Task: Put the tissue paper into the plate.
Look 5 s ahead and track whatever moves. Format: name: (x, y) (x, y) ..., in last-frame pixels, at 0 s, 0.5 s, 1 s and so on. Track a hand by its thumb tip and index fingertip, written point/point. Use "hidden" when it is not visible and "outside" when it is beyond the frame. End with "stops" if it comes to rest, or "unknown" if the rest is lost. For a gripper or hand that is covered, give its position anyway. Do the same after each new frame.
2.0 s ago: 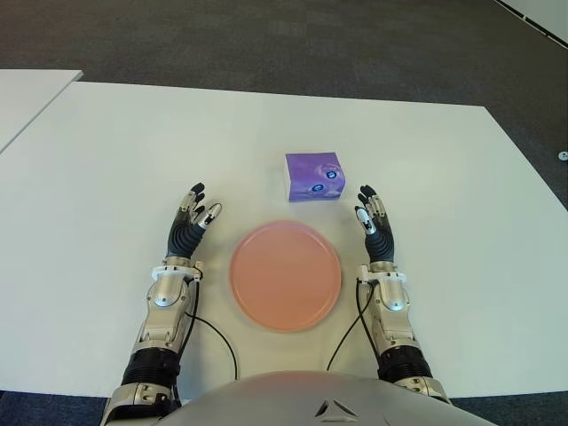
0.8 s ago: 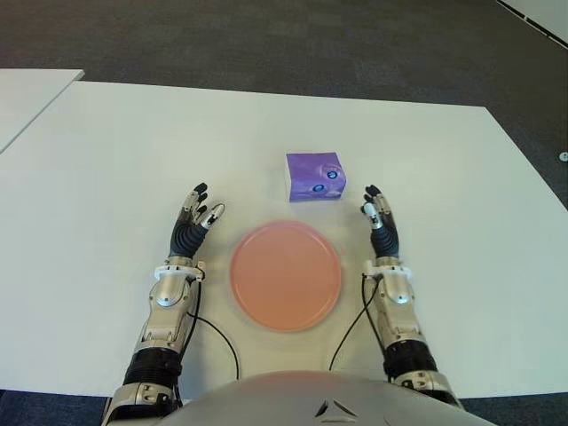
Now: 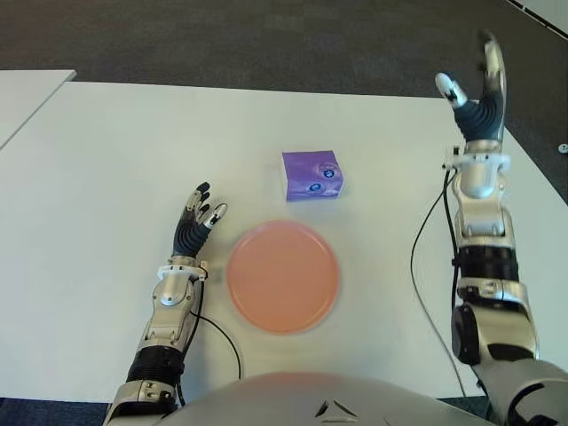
right robot hand: (439, 76)/(484, 32) (361, 78)/(388, 23) (316, 133)/(325, 86) (298, 163)/(298, 119) (300, 174)/(296, 132) (302, 181)/(298, 140) (305, 184)/(301, 143) (304, 187)/(300, 147) (302, 191)/(297, 152) (299, 195)/(295, 156) (296, 198)/(292, 158)

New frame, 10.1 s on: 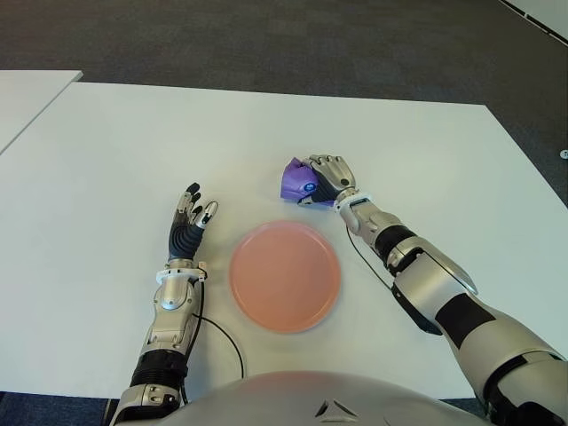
purple tissue pack: (311, 182) (311, 177) (305, 145) (297, 118) (288, 161) (277, 232) (277, 263) (278, 264) (276, 257) (277, 258) (280, 261)
right robot hand: (298, 203)/(303, 162) (296, 194)/(307, 155) (287, 162)/(310, 116) (279, 147)/(309, 87) (277, 194)/(293, 129) (277, 265)/(267, 201) (280, 294)/(261, 235) (280, 292)/(261, 238) (275, 283)/(260, 231) (275, 289)/(249, 229) (278, 295)/(242, 230)

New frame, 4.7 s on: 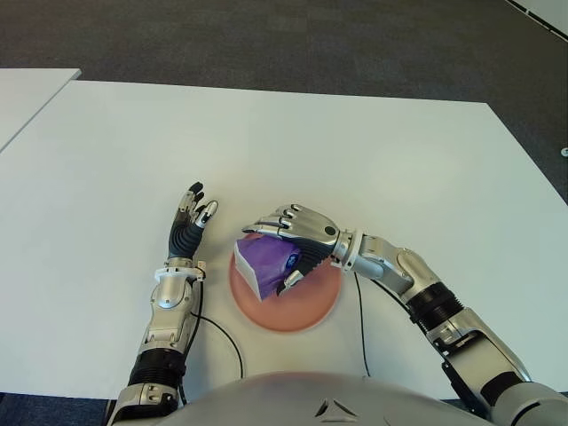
purple tissue pack: (279, 260) (280, 262) (281, 263) (285, 261) (291, 261) stops
right robot hand: (277, 294)/(242, 230) (279, 296)/(241, 231) (279, 297)/(243, 232) (283, 296)/(247, 231) (296, 245)/(263, 168) (352, 181)/(313, 113) (418, 127)/(383, 81) (430, 134)/(409, 104) (400, 169)/(393, 150) (377, 197)/(379, 177) (363, 200)/(369, 178)

